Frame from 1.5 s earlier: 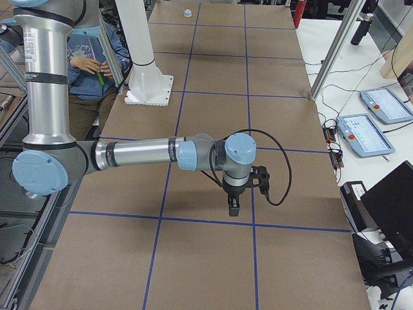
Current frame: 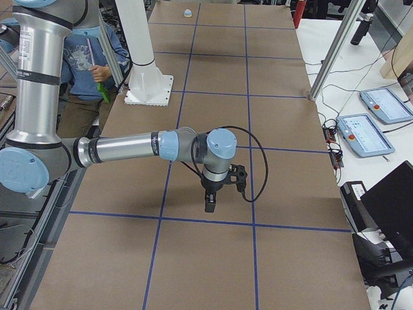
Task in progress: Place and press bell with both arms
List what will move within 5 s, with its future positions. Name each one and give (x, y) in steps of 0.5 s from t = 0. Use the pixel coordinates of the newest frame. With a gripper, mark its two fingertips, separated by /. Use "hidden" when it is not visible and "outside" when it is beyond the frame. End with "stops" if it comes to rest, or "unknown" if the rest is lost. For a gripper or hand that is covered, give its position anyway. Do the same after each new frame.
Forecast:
robot's left gripper: outside outside (209, 1)/(208, 6) (196, 6)/(196, 11) (190, 9)/(189, 14) (187, 10)/(187, 15) stops
robot's right gripper: (208, 188)/(208, 209) (210, 185)/(211, 206) (213, 181)/(215, 202) (212, 175)/(214, 196) (211, 172)/(213, 193) (210, 171)/(213, 191) (210, 170)/(213, 190) (209, 169)/(212, 189) stops

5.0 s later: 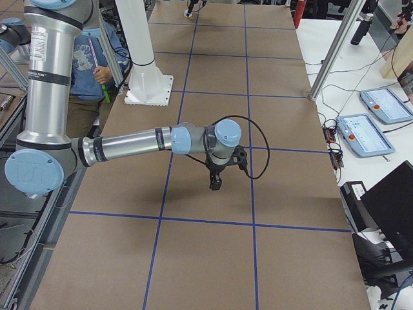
small blue and white bell: (188, 13) (192, 14) (196, 14) (206, 17) (216, 29) (219, 50) (223, 72) (224, 86) (223, 89) (221, 92) (221, 93)
robot's left gripper: (186, 12)/(185, 17) (186, 14)/(185, 17) (192, 16)/(191, 19) (204, 15)/(203, 18) (216, 29)/(217, 33) (223, 54)/(224, 59) (222, 76)/(224, 82) (219, 86)/(221, 93) (218, 89)/(220, 96) stops
robot's right gripper: (208, 167)/(212, 187) (208, 167)/(212, 186) (210, 165)/(214, 185) (213, 163)/(218, 182) (216, 162)/(221, 181) (225, 155)/(231, 173) stops

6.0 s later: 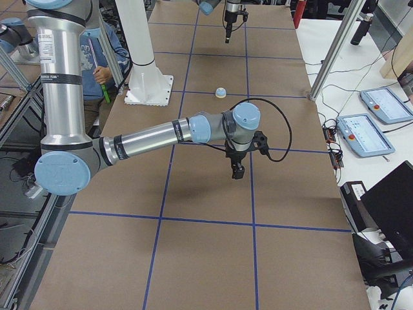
robot's left gripper: (224, 40)/(224, 45) (223, 20)/(220, 25) (221, 13)/(217, 19) stops
robot's right gripper: (228, 157)/(234, 176) (229, 157)/(234, 177) (231, 129)/(233, 146) (227, 100)/(226, 114) (220, 92)/(218, 97) (216, 91)/(216, 91) (218, 87)/(218, 87) (222, 87)/(222, 87) (222, 89)/(222, 89) (225, 89)/(225, 89) (230, 114)/(230, 114)

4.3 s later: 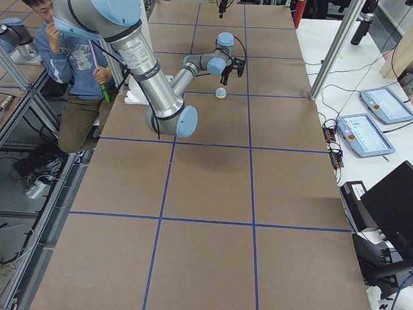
robot's left gripper: (221, 14)/(218, 19) (221, 14)/(218, 19) (221, 14)/(218, 19) (221, 12)/(218, 17) (224, 3)/(220, 9) stops
robot's right gripper: (224, 86)/(224, 86) (228, 97)/(228, 97) (230, 139)/(230, 139) (221, 184)/(221, 185) (220, 188)/(222, 202) (233, 176)/(236, 196) (237, 173)/(242, 193) (238, 170)/(243, 190) (240, 164)/(247, 183) stops

